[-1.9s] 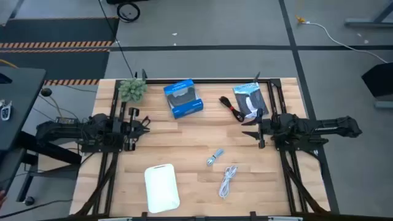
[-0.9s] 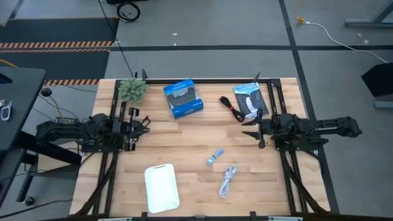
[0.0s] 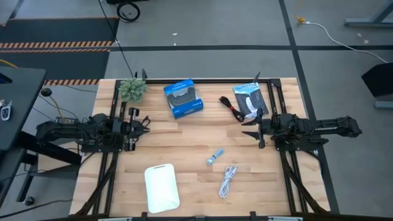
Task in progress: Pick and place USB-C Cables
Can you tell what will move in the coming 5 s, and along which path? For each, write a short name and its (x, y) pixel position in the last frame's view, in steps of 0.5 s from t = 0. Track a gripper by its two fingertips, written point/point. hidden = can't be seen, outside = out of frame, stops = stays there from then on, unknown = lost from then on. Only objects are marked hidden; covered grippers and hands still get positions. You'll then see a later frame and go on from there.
robot's left gripper: (150, 129)/(150, 131) (150, 129)/(149, 131) (151, 130)/(150, 132) (157, 124)/(157, 124) (146, 130)/(148, 132) (139, 131)/(142, 135) (135, 126)/(143, 133) (136, 124)/(143, 130) (138, 125)/(144, 130) (139, 127)/(143, 131) (141, 128)/(145, 131)

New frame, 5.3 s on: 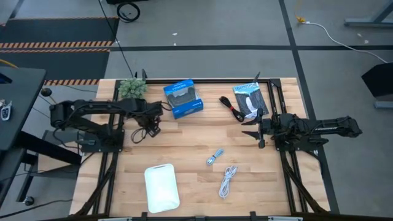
black coiled cable: (144, 130) (156, 147) (155, 173) (159, 186) (162, 187) stops
robot's left gripper: (149, 124)/(152, 128) (169, 149)/(167, 155) (169, 179)/(165, 186) (169, 188)/(165, 193) (168, 190)/(163, 194) (168, 188)/(161, 194) (181, 179)/(175, 186) (198, 169)/(194, 175) (208, 151)/(208, 161) (212, 153)/(212, 164) (209, 155)/(209, 165)

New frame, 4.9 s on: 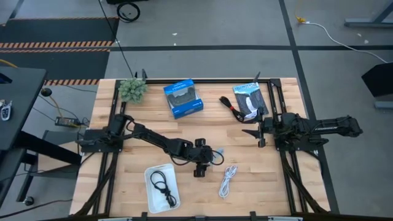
small light blue cable: (215, 157) (216, 157) (220, 162) (220, 163) (220, 163) (220, 163) (222, 163) (222, 163) (222, 161) (216, 160) (183, 182)
robot's left gripper: (210, 155)/(210, 165) (209, 157)/(209, 163) (209, 159)/(209, 161) (206, 159)/(206, 160) (205, 156)/(204, 165) (210, 158)/(210, 166) (214, 155)/(214, 164) (215, 156)/(214, 164) (215, 158)/(214, 162) (212, 151)/(212, 153) (171, 175)/(169, 178)

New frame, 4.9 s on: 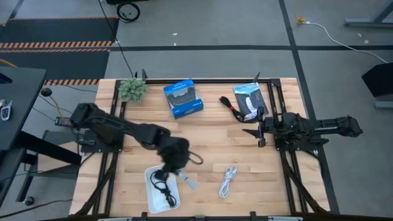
small light blue cable: (187, 180) (167, 191) (162, 194) (158, 196) (155, 197) stops
robot's left gripper: (180, 173)/(178, 176) (158, 176)/(155, 179) (158, 179)/(155, 182) (157, 184)/(154, 186) (158, 188)/(153, 192) (178, 185)/(172, 191) (207, 178)/(204, 184) (219, 188)/(215, 194) (222, 187)/(220, 193) (227, 185)/(224, 194) (220, 169)/(217, 177)

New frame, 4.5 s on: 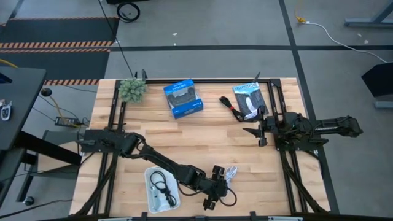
white bundled cable: (228, 182) (225, 178) (221, 174) (219, 171) hidden hidden hidden hidden hidden hidden hidden
robot's left gripper: (227, 185)/(224, 194) (220, 169)/(217, 177) (221, 175)/(217, 182) (222, 175)/(218, 180) (221, 175)/(221, 176) (204, 175)/(204, 176) (186, 172)/(185, 173) (176, 184)/(175, 185) (168, 189)/(167, 190) (163, 185)/(162, 187) (166, 185)/(161, 190)

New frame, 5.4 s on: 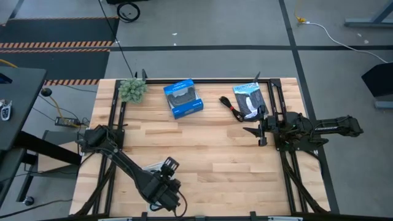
robot's left gripper: (169, 170)/(165, 177) (189, 165)/(186, 171) (209, 145)/(207, 152) (224, 112)/(224, 120) (231, 100)/(233, 107) (236, 103)/(239, 109) (240, 109)/(241, 115) (241, 106)/(242, 112) (240, 112)/(241, 118) (241, 115)/(241, 121) (238, 113)/(237, 119)

